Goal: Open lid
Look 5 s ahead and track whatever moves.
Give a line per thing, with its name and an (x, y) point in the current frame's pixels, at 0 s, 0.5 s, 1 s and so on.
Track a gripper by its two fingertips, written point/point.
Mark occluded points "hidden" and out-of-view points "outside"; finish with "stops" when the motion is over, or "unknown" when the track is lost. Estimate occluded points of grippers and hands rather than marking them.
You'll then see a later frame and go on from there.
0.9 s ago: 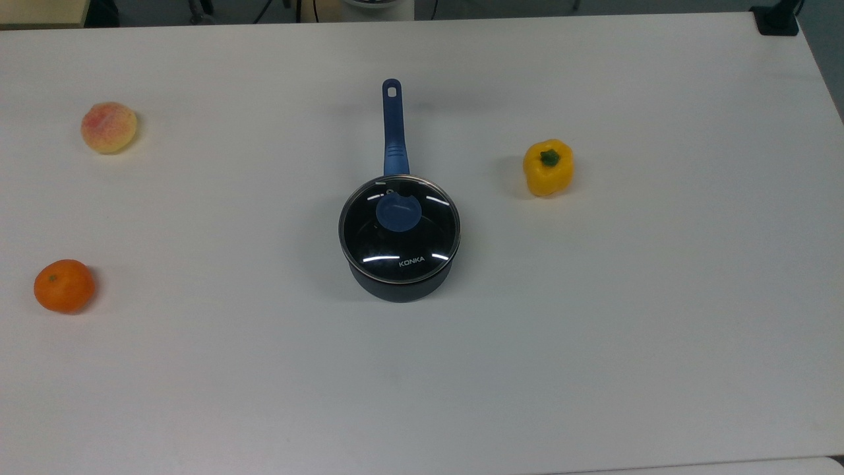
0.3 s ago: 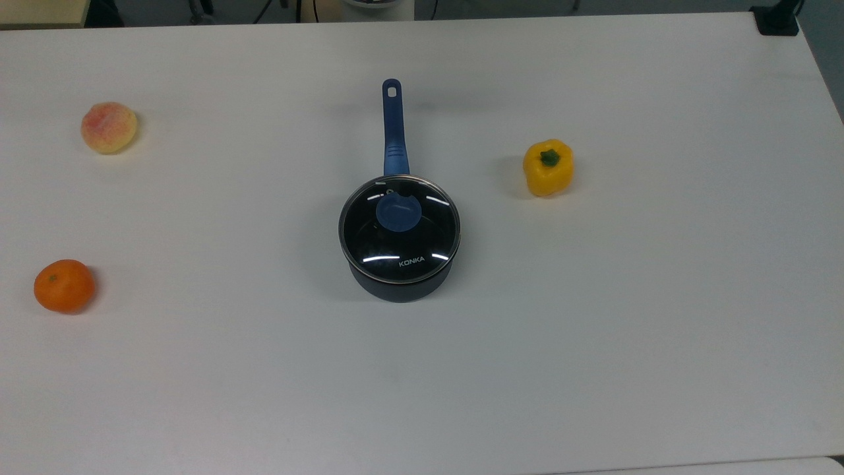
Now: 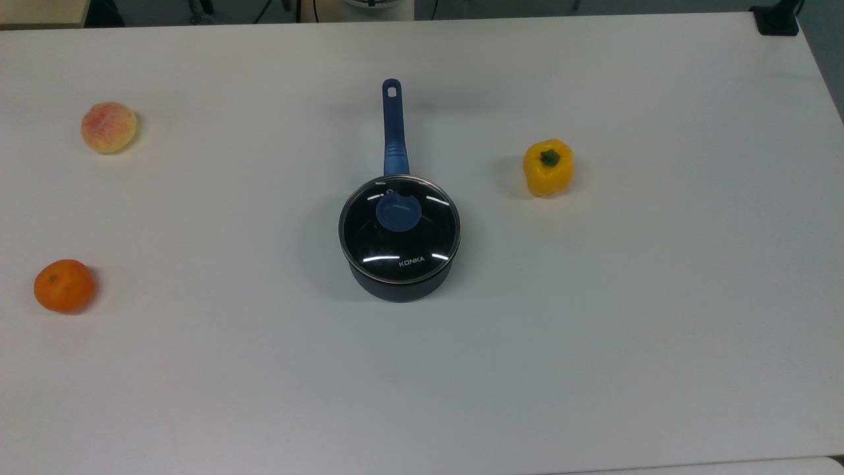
glass lid with blue knob: (400, 230) (400, 230) (400, 230) (400, 230) (400, 230) (403, 231) (405, 232) (398, 229) (362, 151) (305, 65) (280, 47)
black two-finger gripper: outside (303, 63)/(384, 58) (334, 117)/(412, 116) (343, 173)/(417, 173) (362, 208)/(431, 208) (371, 215)/(431, 216) (377, 220)/(431, 222) (369, 214)/(422, 217) (332, 138)/(388, 140) (276, 56)/(332, 54) (252, 44)/(303, 38)

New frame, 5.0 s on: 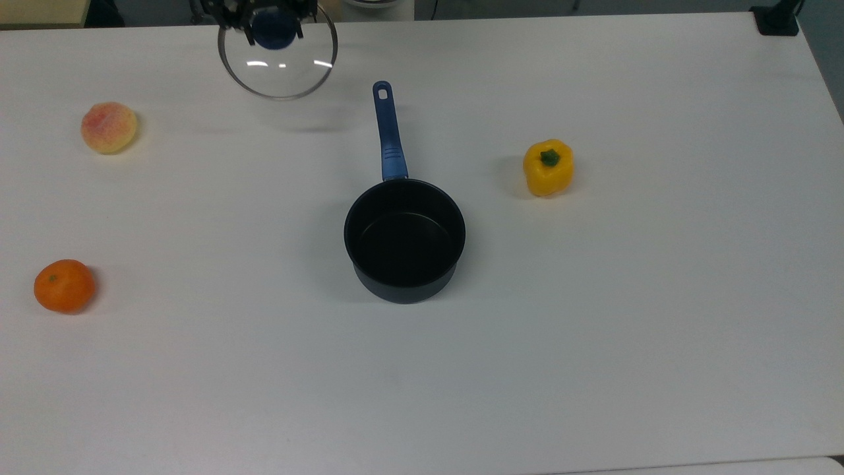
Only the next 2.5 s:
glass lid with blue knob: (278, 46) (302, 100) (316, 128) stops
black two-finger gripper: (251, 44)/(301, 37) (279, 95)/(325, 89) (295, 121)/(338, 115) (292, 117)/(344, 110) outside outside

